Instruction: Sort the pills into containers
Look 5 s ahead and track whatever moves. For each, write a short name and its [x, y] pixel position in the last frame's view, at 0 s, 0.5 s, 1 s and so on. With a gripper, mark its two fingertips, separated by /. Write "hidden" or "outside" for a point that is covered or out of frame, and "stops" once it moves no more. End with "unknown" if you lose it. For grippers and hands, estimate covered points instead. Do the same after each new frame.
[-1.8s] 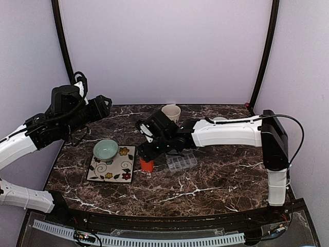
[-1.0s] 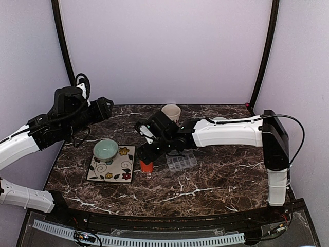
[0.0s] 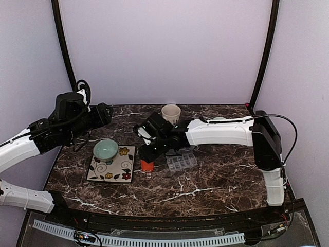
orange pill bottle: [147, 164] [144, 156] [153, 137] [159, 134] [164, 136] [165, 137] [163, 137] [160, 137] [160, 136] [161, 136] [163, 139]
grey bottle cap: hidden hidden [163, 120] [168, 123] [175, 126] [177, 128] [175, 128] [173, 129] [173, 128] [173, 127] [175, 130]
robot's left gripper: [98, 114]/[112, 109] [95, 126]/[110, 118] [118, 140]/[130, 132] [140, 141]/[144, 135] [149, 140]/[148, 134] [154, 144]/[151, 137] [157, 141]/[153, 135] [157, 140]/[152, 134] [159, 143]/[154, 137] [159, 141]/[156, 137] [162, 143]/[158, 140]
robot's right gripper: [141, 156]/[150, 150] [139, 146]/[148, 142] [152, 118]/[161, 119] [169, 119]/[175, 122] [172, 127]/[178, 130] [171, 122]/[176, 127] [168, 126]/[173, 130] [166, 124]/[171, 129] [166, 123]/[171, 129] [167, 123]/[171, 129] [170, 126]/[174, 129]

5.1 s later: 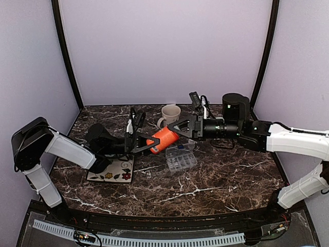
orange pill bottle: [163, 139] [161, 138] [159, 135] [159, 135] [161, 134] [162, 135] [161, 137] [162, 135] [163, 134] [165, 132] [167, 131]
grey bottle cap: [175, 131] [174, 130] [172, 127] [174, 127] [175, 127] [176, 130] [176, 133] [177, 130] [179, 129] [182, 127] [184, 127]
robot's left gripper: [163, 144]/[158, 141] [161, 144]/[157, 141] [158, 141]/[156, 138] [158, 139]/[155, 136] [159, 138]/[158, 136] [158, 140]/[158, 139] [157, 141]/[157, 141] [158, 139]/[157, 139] [160, 137]/[159, 135] [164, 137]/[161, 132] [167, 138]/[163, 131]
robot's right gripper: [170, 127]/[174, 129] [171, 131]/[176, 132] [173, 133]/[179, 133] [174, 131]/[181, 131] [177, 129]/[183, 132] [177, 129]/[183, 135] [175, 129]/[180, 136] [174, 130]/[178, 135] [178, 132]/[181, 131] [182, 132]/[185, 127] [184, 134]/[188, 126]

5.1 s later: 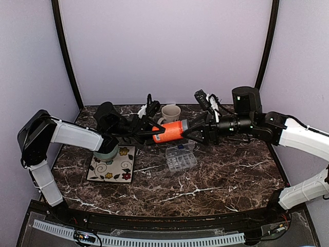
grey bottle cap: [185, 127] [184, 125] [183, 127] [182, 129] [181, 132] [180, 133] [180, 134] [179, 133] [179, 130] [180, 128] [183, 127]
robot's left gripper: [167, 138]/[163, 131] [166, 134]/[160, 128] [165, 135]/[160, 130] [164, 139]/[160, 135] [162, 139]/[158, 136] [162, 140]/[158, 138] [161, 140]/[158, 138] [161, 139]/[158, 136] [161, 137]/[158, 135] [161, 136]/[158, 131] [164, 133]/[160, 128]
robot's right gripper: [184, 134]/[188, 126] [186, 137]/[192, 127] [190, 137]/[196, 129] [186, 131]/[191, 132] [182, 128]/[187, 133] [180, 129]/[184, 134] [179, 129]/[184, 134] [179, 129]/[184, 134] [179, 128]/[182, 132] [180, 129]/[182, 129] [184, 130]/[187, 123]

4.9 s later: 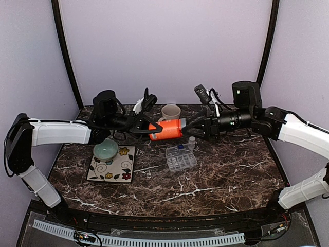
robot's right gripper: [184, 130]/[186, 124] [184, 135]/[188, 125] [190, 137]/[199, 122] [194, 127]/[203, 121] [184, 123]/[190, 129] [179, 125]/[185, 133] [178, 124]/[182, 129] [181, 122]/[185, 122] [184, 127]/[188, 119] [185, 129]/[192, 115] [189, 127]/[197, 113]

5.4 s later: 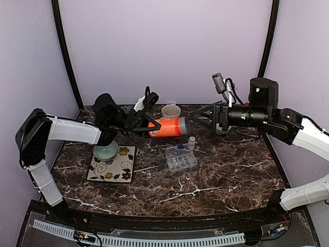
orange pill bottle: [165, 127] [166, 125] [167, 125] [168, 125] [168, 124] [169, 123] [170, 122] [171, 121] [169, 123] [163, 137] [158, 143]
grey bottle cap: [183, 126] [184, 123] [185, 124] [186, 124] [186, 123] [186, 122] [187, 121] [193, 119] [200, 116] [195, 130] [199, 141]
robot's left gripper: [165, 133]/[159, 128] [166, 130]/[160, 126] [167, 131]/[162, 127] [167, 130]/[162, 126] [168, 131]/[163, 127] [168, 130]/[163, 125] [169, 127]/[164, 122] [169, 126]/[164, 121] [167, 129]/[162, 124] [160, 142]/[156, 138] [156, 147]/[152, 144]
robot's right gripper: [191, 115]/[198, 111] [186, 111]/[191, 121] [186, 112]/[190, 124] [187, 116]/[191, 127] [183, 119]/[187, 128] [183, 120]/[187, 125] [185, 120]/[189, 117] [193, 121]/[197, 113] [197, 120]/[202, 112] [192, 132]/[200, 128] [197, 140]/[206, 138]

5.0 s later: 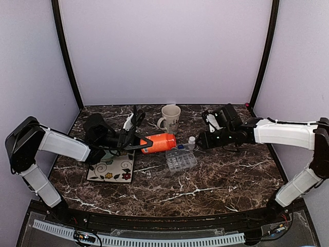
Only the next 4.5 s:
orange pill bottle: [158, 143] [157, 142] [155, 144] [153, 146] [149, 150] [149, 151] [153, 150] [154, 157] [155, 164] [156, 166]
clear plastic pill organizer: [181, 157] [181, 157] [180, 157] [177, 157] stops
robot's left gripper: [156, 147]/[151, 144] [155, 146]/[150, 144] [155, 147]/[150, 144] [153, 147]/[148, 144] [147, 154]/[143, 153] [146, 155]/[144, 153] [150, 154]/[148, 153] [150, 161]/[151, 160] [150, 169]/[152, 167] [152, 170]/[154, 168]
robot's right gripper: [198, 142]/[207, 140] [201, 154]/[210, 152] [198, 157]/[207, 154] [193, 161]/[202, 159] [189, 165]/[198, 162] [186, 167]/[196, 165] [188, 156]/[198, 154] [198, 154]/[208, 153] [201, 154]/[211, 153] [202, 154]/[212, 152]

